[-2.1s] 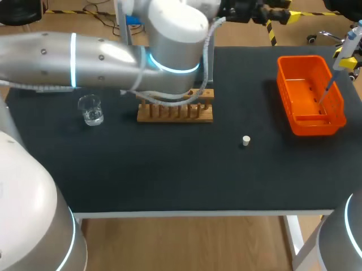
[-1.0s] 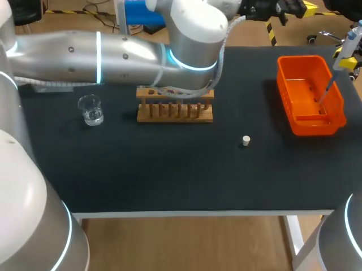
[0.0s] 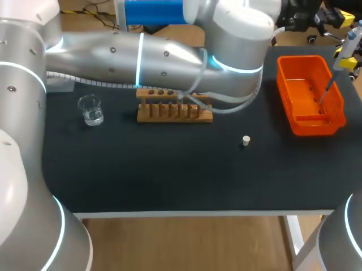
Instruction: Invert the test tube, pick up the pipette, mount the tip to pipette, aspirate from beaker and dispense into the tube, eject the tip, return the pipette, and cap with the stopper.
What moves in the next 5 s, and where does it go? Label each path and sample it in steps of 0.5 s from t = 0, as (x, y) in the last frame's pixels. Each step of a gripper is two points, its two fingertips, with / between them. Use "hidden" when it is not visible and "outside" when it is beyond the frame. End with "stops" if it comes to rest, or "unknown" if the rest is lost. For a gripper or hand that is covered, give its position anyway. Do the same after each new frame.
robot's left gripper: (354, 18)/(354, 18) (354, 18)/(354, 18) (354, 24)/(354, 24) (354, 28)/(354, 28) (353, 29)/(353, 29) (352, 31)/(352, 31) (351, 33)/(351, 33) (350, 35)/(350, 35) (348, 36)/(348, 36) (347, 30)/(347, 30) (354, 24)/(354, 24)

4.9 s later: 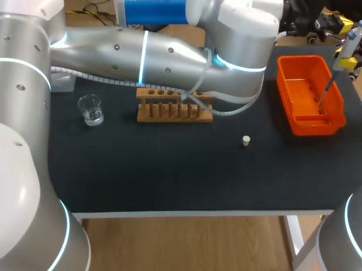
robot's left gripper: (353, 25)/(353, 25) (357, 24)/(357, 24) (355, 29)/(355, 29) (355, 31)/(355, 31) (355, 33)/(355, 33) (354, 35)/(354, 35) (354, 18)/(356, 23) (337, 11)/(351, 31) (319, 19)/(335, 40) (317, 20)/(331, 41) (294, 16)/(301, 38)

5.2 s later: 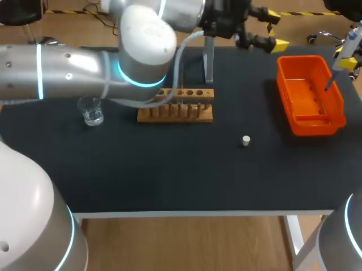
grey and blue pipette: (345, 55) (345, 55) (345, 55) (345, 55) (345, 55) (345, 55) (345, 55) (324, 65) (303, 76) (286, 84) (273, 87)
robot's left gripper: (282, 21)/(288, 43) (252, 44)/(261, 68) (234, 59)/(244, 83) (222, 62)/(233, 86) (216, 59)/(225, 83) stops
robot's right gripper: (338, 62)/(333, 56) (338, 62)/(333, 56) (338, 62)/(333, 56) (338, 62)/(333, 56) (338, 62)/(333, 56) (338, 62)/(333, 56) (338, 62)/(333, 56) (323, 68)/(318, 62) (286, 94)/(281, 87) (280, 95)/(277, 88) (262, 99)/(259, 92)

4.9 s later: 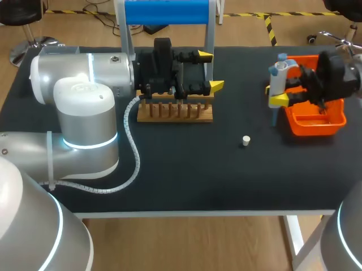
grey and blue pipette: (278, 87) (254, 89) (233, 88) (223, 85) (219, 81) (214, 79) stops
robot's left gripper: (214, 58)/(223, 81) (214, 58)/(223, 81) (214, 58)/(223, 81) (214, 58)/(223, 81) (214, 58)/(223, 81) (214, 58)/(223, 81) (215, 62)/(221, 77) (216, 64)/(220, 75) stops
robot's right gripper: (267, 100)/(264, 93) (243, 98)/(241, 91) (221, 98)/(220, 91) (211, 93)/(210, 86) (209, 89)/(209, 82) (203, 87)/(203, 81) (201, 86)/(201, 79) (200, 86)/(200, 80) (200, 87)/(201, 81) (221, 90)/(221, 68) (249, 60)/(254, 40)

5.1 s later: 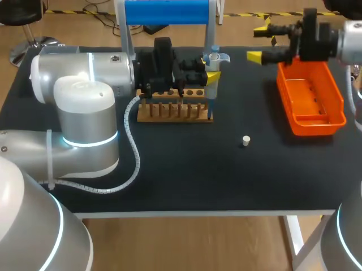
grey and blue pipette: (213, 80) (213, 80) (213, 80) (213, 80) (213, 80) (213, 80) (210, 79) (189, 73) (145, 59) (111, 44) (105, 28)
robot's left gripper: (217, 66)/(220, 73) (217, 66)/(220, 73) (217, 66)/(220, 73) (217, 66)/(220, 73) (217, 66)/(220, 73) (217, 66)/(220, 73) (217, 66)/(220, 73) (196, 58)/(200, 64) (149, 46)/(153, 51) (107, 29)/(112, 33) (104, 10)/(109, 13)
robot's right gripper: (245, 54)/(250, 34) (239, 49)/(244, 30) (232, 40)/(240, 21) (206, 23)/(216, 5) (197, 23)/(208, 7) (194, 21)/(205, 6) stops

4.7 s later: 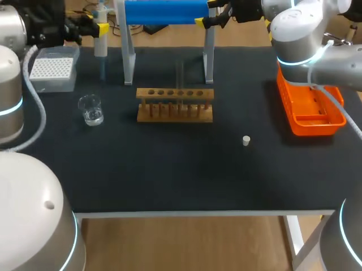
grey and blue pipette: (101, 37) (107, 22) (117, 20) (127, 18) hidden hidden hidden hidden hidden hidden hidden
robot's left gripper: (103, 21)/(108, 25) (108, 4)/(114, 7) outside outside (134, 2)/(141, 3) (135, 5)/(143, 6) (136, 5)/(143, 6) (136, 7)/(143, 8) (138, 12)/(145, 13) (138, 10)/(145, 11) (136, 12)/(153, 14)

